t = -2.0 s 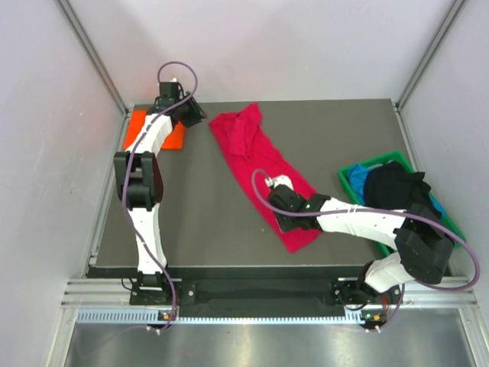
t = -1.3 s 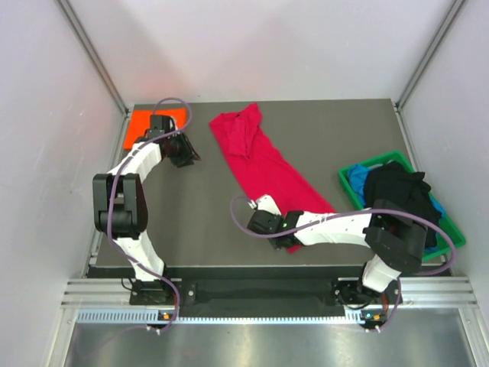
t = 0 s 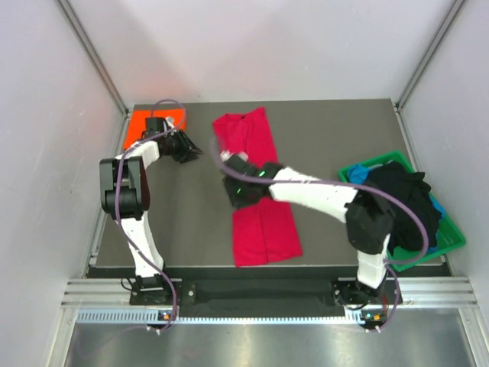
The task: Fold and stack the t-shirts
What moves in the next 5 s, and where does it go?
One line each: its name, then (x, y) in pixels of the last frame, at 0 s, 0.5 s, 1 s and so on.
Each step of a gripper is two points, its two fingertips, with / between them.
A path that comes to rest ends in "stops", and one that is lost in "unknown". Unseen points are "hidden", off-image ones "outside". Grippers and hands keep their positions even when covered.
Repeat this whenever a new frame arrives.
crimson t-shirt: (258, 189) (258, 189) (258, 189) (257, 186) (256, 180) (257, 177) (257, 177) (257, 177) (257, 177) (254, 180) (254, 180)
robot's left gripper: (198, 157)/(203, 152) (214, 148)/(218, 144) (217, 134)/(220, 130) (223, 122)/(223, 122) (225, 118)/(225, 117) (215, 127)/(218, 124) (215, 186)/(221, 184) (222, 226)/(228, 224) (228, 234)/(232, 233) (223, 233)/(223, 233) (215, 233)/(221, 231)
robot's right gripper: (234, 207)/(242, 204) (267, 145)/(273, 145) (269, 138)/(273, 138) (269, 131)/(273, 132) (279, 124)/(279, 124) (288, 135)/(293, 138) (299, 191)/(308, 193) (291, 231)/(300, 231) (293, 241)/(296, 241) (287, 248)/(287, 248) (285, 236)/(292, 236)

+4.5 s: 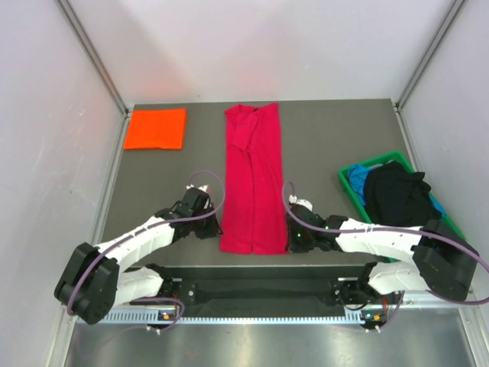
robot's left gripper: (222, 234)/(222, 234) (216, 229)/(222, 227) (215, 152)/(221, 148) (231, 136)/(237, 132) (237, 135)/(243, 132) (233, 137)/(239, 134) (235, 138)/(240, 135) (246, 136)/(250, 134) (243, 138)/(248, 135) (229, 138)/(234, 134) (232, 144)/(236, 140)
robot's right gripper: (287, 249)/(287, 249) (283, 231)/(290, 231) (287, 185)/(295, 185) (290, 179)/(299, 179) (290, 180)/(299, 180) stops

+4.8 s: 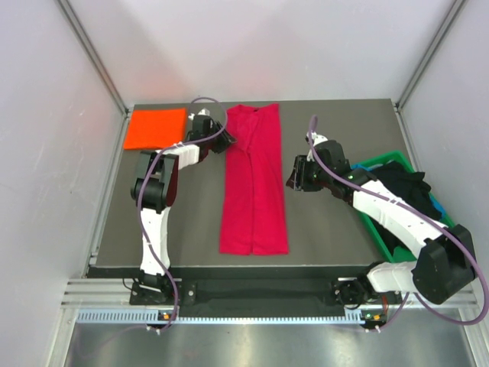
robot's left gripper: (232, 144)/(236, 140) (231, 144)/(236, 141) (235, 140)/(237, 139) (254, 138)/(254, 138) (264, 143)/(267, 142) (241, 143)/(245, 141) (218, 175)/(222, 172) (215, 176)/(220, 174) stops
robot's right gripper: (288, 183)/(297, 183) (289, 183)/(298, 183) (289, 183)/(298, 183) (290, 182)/(299, 182) (292, 183)/(301, 183) (287, 151)/(297, 152) (256, 125)/(269, 121) (251, 134)/(265, 126) (253, 139)/(266, 130) (258, 132)/(272, 123) (264, 127)/(279, 119)

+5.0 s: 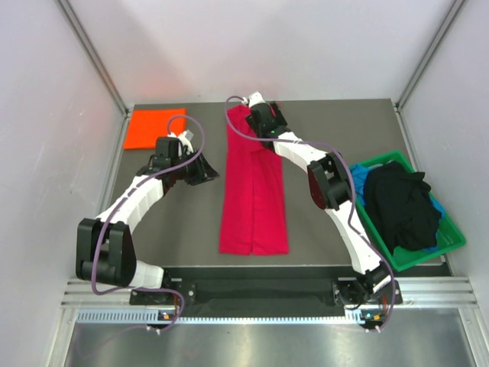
robot's left gripper: (214, 177)/(218, 175) (215, 176)/(219, 174) (215, 177)/(219, 175) (217, 183)/(222, 180) (218, 211)/(227, 209) (215, 238)/(224, 235) (223, 247)/(225, 246) (227, 249)/(227, 249) (225, 251)/(228, 250) (236, 242)/(241, 241) (253, 245)/(258, 244)
robot's right gripper: (264, 127)/(279, 119) (265, 128)/(281, 121) (267, 135)/(283, 130) (276, 131)/(292, 128) (276, 163)/(293, 162) (282, 234)/(295, 234) (286, 249)/(298, 249) (287, 251)/(287, 251) (288, 253)/(291, 254) (291, 244)/(299, 245) (299, 242)/(307, 243)

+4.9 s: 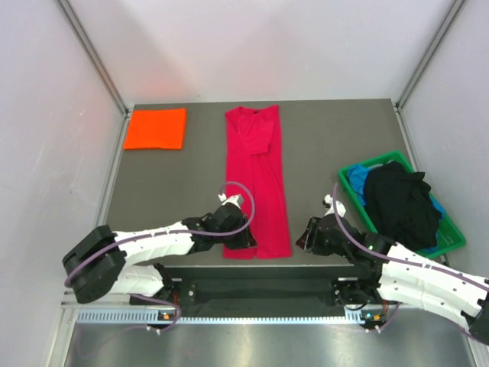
robot's left gripper: (252, 245)/(257, 244) (256, 246)/(261, 245) (261, 247)/(261, 247) (261, 243)/(261, 243) (255, 249)/(255, 249) (253, 249)/(256, 249) (259, 244)/(261, 243) (255, 255)/(257, 255) stops
robot's right gripper: (298, 242)/(306, 243) (301, 241)/(310, 242) (302, 240)/(310, 242) (301, 241)/(310, 242) (300, 241)/(308, 243) (298, 241)/(305, 242) (285, 249)/(286, 249) (286, 255)/(286, 255) (292, 256)/(293, 256) (286, 252)/(286, 252) (291, 250)/(292, 250)

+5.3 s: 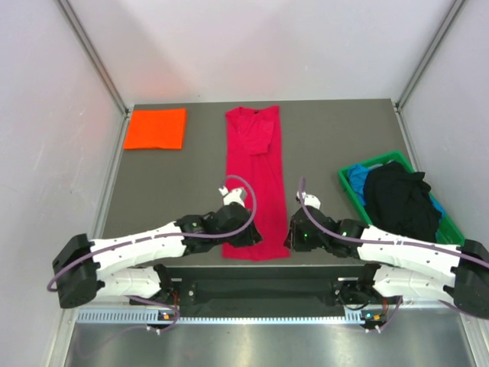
robot's left gripper: (256, 239)/(261, 238) (227, 250)/(230, 249) (225, 253)/(227, 252) (219, 248)/(226, 247) (223, 254)/(228, 253) stops
robot's right gripper: (285, 243)/(287, 243) (276, 240)/(277, 240) (276, 240)/(277, 240) (289, 246)/(295, 247) (289, 253)/(296, 254) (289, 253)/(292, 253) (290, 255)/(290, 255) (288, 254)/(291, 255) (286, 254)/(292, 254) stops

